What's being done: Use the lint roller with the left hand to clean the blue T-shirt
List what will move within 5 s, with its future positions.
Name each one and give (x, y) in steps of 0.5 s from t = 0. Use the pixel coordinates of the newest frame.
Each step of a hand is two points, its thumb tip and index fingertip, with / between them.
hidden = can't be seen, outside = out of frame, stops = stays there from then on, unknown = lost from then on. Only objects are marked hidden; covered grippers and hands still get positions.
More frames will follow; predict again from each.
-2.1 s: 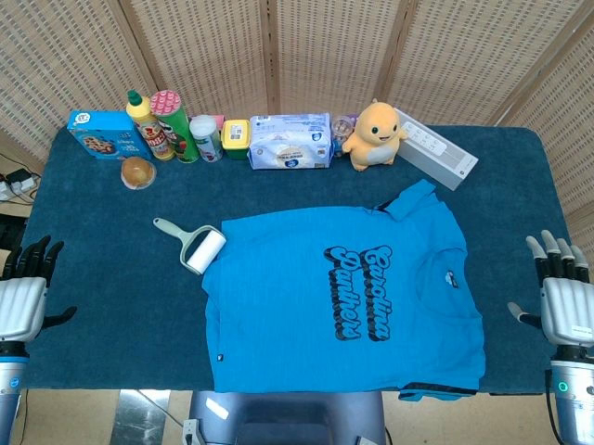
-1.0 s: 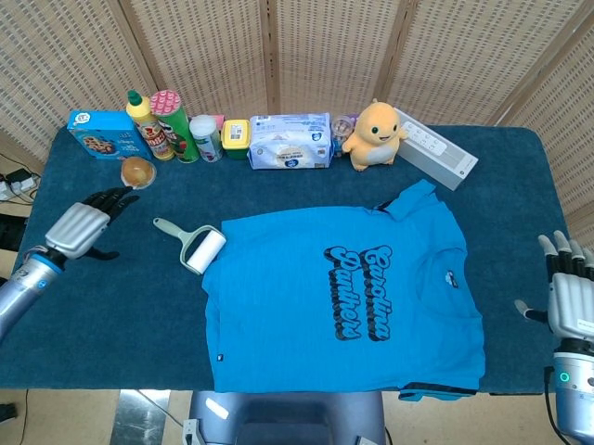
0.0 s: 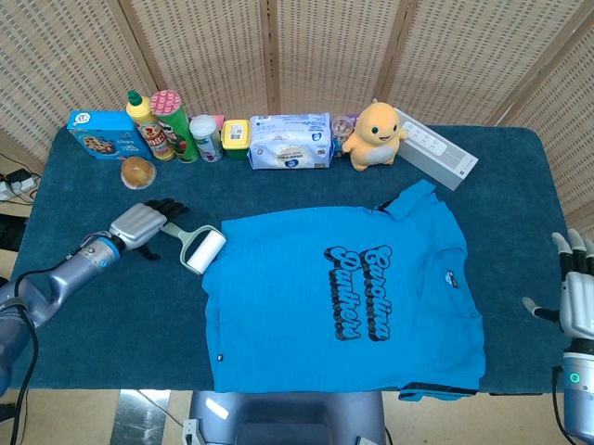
pale green lint roller: (193, 246) (192, 246) (189, 248) (188, 248) (188, 248) (188, 248) (187, 246) (190, 242) (201, 239) (222, 248) (233, 252)
left robot hand: (160, 257)/(188, 210) (164, 259)/(189, 221) (166, 258)/(191, 224) (171, 258)/(191, 229) (177, 255)/(191, 233) (179, 253)/(189, 234) (178, 250)/(187, 233) (179, 246)/(187, 231) (189, 245)/(197, 229) (213, 253)/(220, 236) (226, 259)/(232, 243)
right robot hand: (524, 299)/(554, 234) (527, 299)/(562, 233) (527, 299)/(562, 233) (528, 299)/(563, 233) (527, 299)/(563, 233) (527, 299)/(563, 233) (526, 299)/(563, 233) (524, 300)/(561, 233) (520, 301)/(554, 234) (510, 306)/(538, 238) (509, 308)/(535, 239)

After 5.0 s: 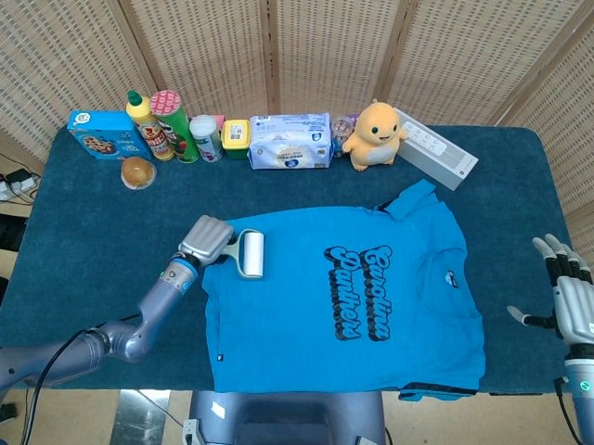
pale green lint roller: (233, 252) (240, 254) (259, 254) (281, 254) (298, 254) (310, 254) (305, 253) (268, 250) (232, 249) (220, 251) (221, 251)
left robot hand: (226, 259)/(232, 243) (233, 261)/(239, 245) (251, 261)/(258, 245) (276, 261)/(283, 245) (294, 261)/(301, 245) (306, 260)/(313, 244) (302, 259)/(309, 243) (264, 256)/(270, 241) (228, 256)/(235, 239) (212, 262)/(225, 235) (205, 273)/(228, 221)
right robot hand: (509, 308)/(535, 239) (512, 306)/(541, 238) (514, 306)/(544, 238) (517, 305)/(548, 237) (520, 304)/(553, 236) (522, 304)/(556, 235) (524, 304)/(558, 235) (526, 304)/(561, 235) (521, 305)/(554, 237) (517, 307)/(548, 238) (515, 308)/(546, 239)

